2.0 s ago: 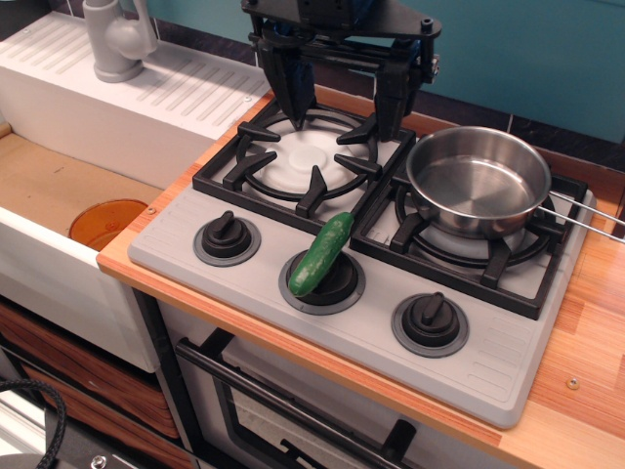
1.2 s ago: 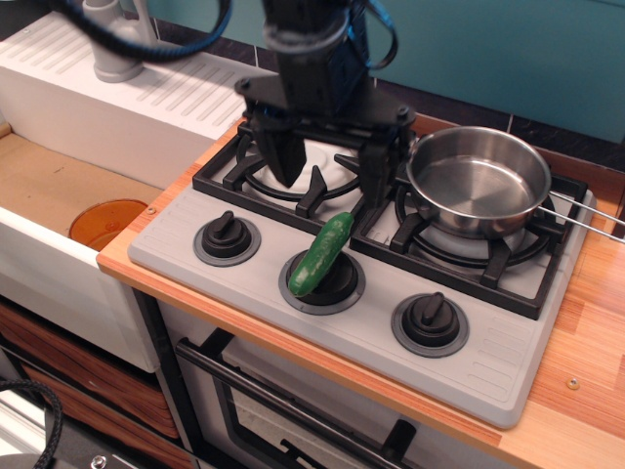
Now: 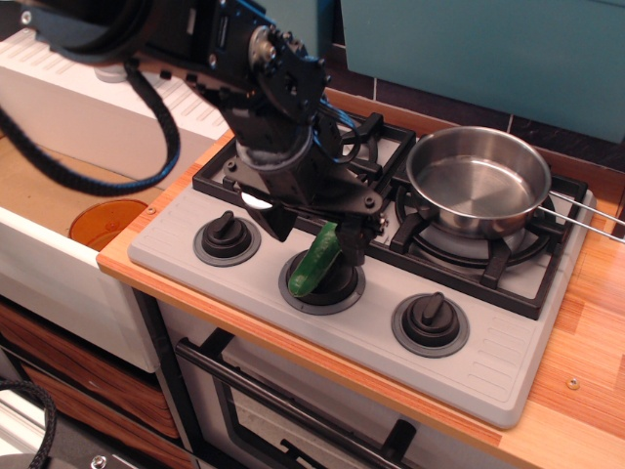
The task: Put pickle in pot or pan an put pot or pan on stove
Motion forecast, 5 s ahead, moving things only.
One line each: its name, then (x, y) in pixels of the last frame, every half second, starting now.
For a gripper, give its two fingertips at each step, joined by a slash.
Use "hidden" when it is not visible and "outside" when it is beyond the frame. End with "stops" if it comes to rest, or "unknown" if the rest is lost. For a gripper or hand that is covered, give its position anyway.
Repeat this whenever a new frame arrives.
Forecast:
green pickle: (320, 254) (321, 256) (324, 263) (358, 200) (465, 133) (482, 106) (499, 79) (491, 123) (476, 190) stops
black robot gripper: (280, 240)/(355, 264) (291, 256)/(343, 278) (309, 268)/(341, 279) (342, 201)/(381, 212) (442, 140)/(489, 148) (460, 113)/(506, 119) (478, 86)/(522, 91) (472, 120)/(524, 126) (472, 131)/(563, 143) (448, 122)/(539, 135) (425, 92)/(514, 108)

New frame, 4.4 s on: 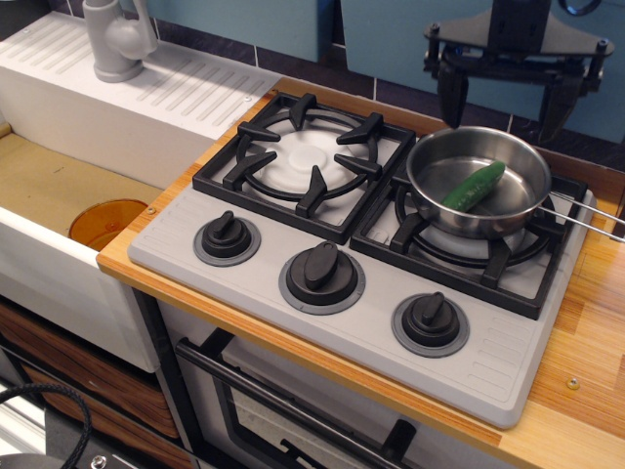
green pickle: (473, 189) (472, 188) (471, 187) (471, 187) (471, 187) (471, 187) (470, 187) (469, 187) (474, 191) (500, 176) (448, 116)
steel pot with wire handle: (481, 183) (481, 183) (481, 183) (481, 183) (481, 183) (481, 183) (481, 183) (480, 183) (481, 186) (490, 156) (430, 96)
black robot gripper: (453, 128)/(544, 141) (430, 98)/(519, 113) (407, 68)/(494, 86) (392, 74)/(476, 93) (384, 103)/(463, 123) (373, 132)/(447, 153) (364, 156)/(428, 176) (376, 174)/(421, 188) (400, 179)/(419, 186) (408, 138)/(428, 143) (351, 77)/(370, 81)

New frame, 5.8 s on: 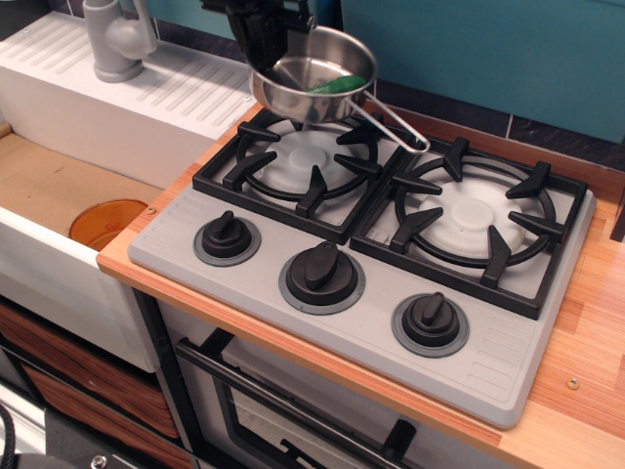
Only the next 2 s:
green pickle: (333, 90) (320, 116) (318, 119) (317, 123) (315, 126)
steel pot with wire handle: (316, 77) (305, 99) (304, 104) (303, 110) (303, 115)
black robot gripper: (255, 68)/(268, 72) (252, 85)/(269, 89) (263, 64)/(298, 73) (274, 44)/(327, 57) (284, 23)/(356, 41)

